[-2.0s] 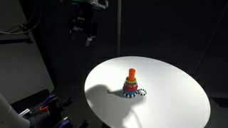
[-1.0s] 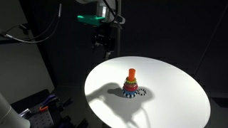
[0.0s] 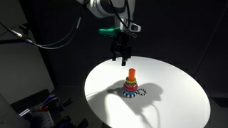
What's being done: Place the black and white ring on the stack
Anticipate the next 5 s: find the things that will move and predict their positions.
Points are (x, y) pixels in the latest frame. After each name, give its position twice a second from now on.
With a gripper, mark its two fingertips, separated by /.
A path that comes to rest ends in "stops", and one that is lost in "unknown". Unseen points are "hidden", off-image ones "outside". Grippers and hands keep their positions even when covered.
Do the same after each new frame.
colorful ring stacking toy: (130, 84) (130, 84) (130, 84) (130, 84) (130, 84) (130, 84) (130, 84) (128, 82) (125, 78) (121, 74) (116, 74)
gripper: (123, 66)/(114, 61) (131, 66)/(122, 61) (135, 66)/(126, 61) (135, 67)/(126, 62) (137, 70)/(128, 65) (137, 72)/(129, 67) (136, 74)/(128, 70) (133, 74)/(129, 71) (129, 70)/(125, 68) (125, 65)/(121, 63) (120, 65)/(116, 63)

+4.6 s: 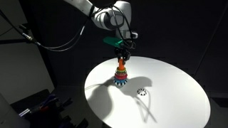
colorful ring stacking toy: (121, 73) (115, 74) (114, 75) stops
gripper: (124, 65)/(120, 63) (119, 65)/(115, 63) (118, 64)/(112, 61) (122, 64)/(114, 60) (127, 67)/(118, 62) (132, 73)/(124, 68) (135, 80)/(127, 74) (139, 83)/(131, 77) (139, 85)/(132, 79) (140, 86)/(133, 79) (142, 89)/(135, 83)

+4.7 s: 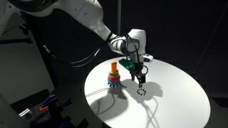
black and white striped ring: (142, 92) (142, 92) (142, 92) (142, 92) (142, 92) (142, 92) (142, 92) (144, 91) (146, 84) (144, 74) (137, 67)
gripper: (140, 87)/(134, 81) (143, 91)/(137, 84) (144, 94)/(139, 87) (146, 94)/(140, 87) (145, 96)/(140, 88) (145, 96)/(140, 88) (144, 95)/(141, 89) (146, 95)/(143, 89) (149, 87)/(145, 82) (146, 77)/(142, 72) (140, 69)/(135, 65)

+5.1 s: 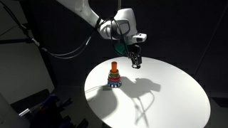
black and white striped ring: (136, 66) (129, 63) (123, 60) (118, 58) (115, 58) (115, 59) (115, 61) stops
gripper: (139, 68)/(135, 65) (131, 64)/(127, 61) (125, 61)/(121, 58) (121, 60)/(117, 57) (117, 61)/(113, 58) (117, 62)/(113, 59) stops

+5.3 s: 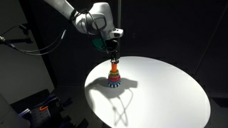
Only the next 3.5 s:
black and white striped ring: (115, 62) (114, 62) (114, 66) (114, 70) stops
gripper: (117, 63)/(113, 60) (117, 64)/(113, 61) (117, 66)/(112, 63) (117, 66)/(111, 62) (115, 68)/(109, 64) (115, 67)/(107, 63) (111, 64)/(103, 60) (106, 62)/(99, 58)

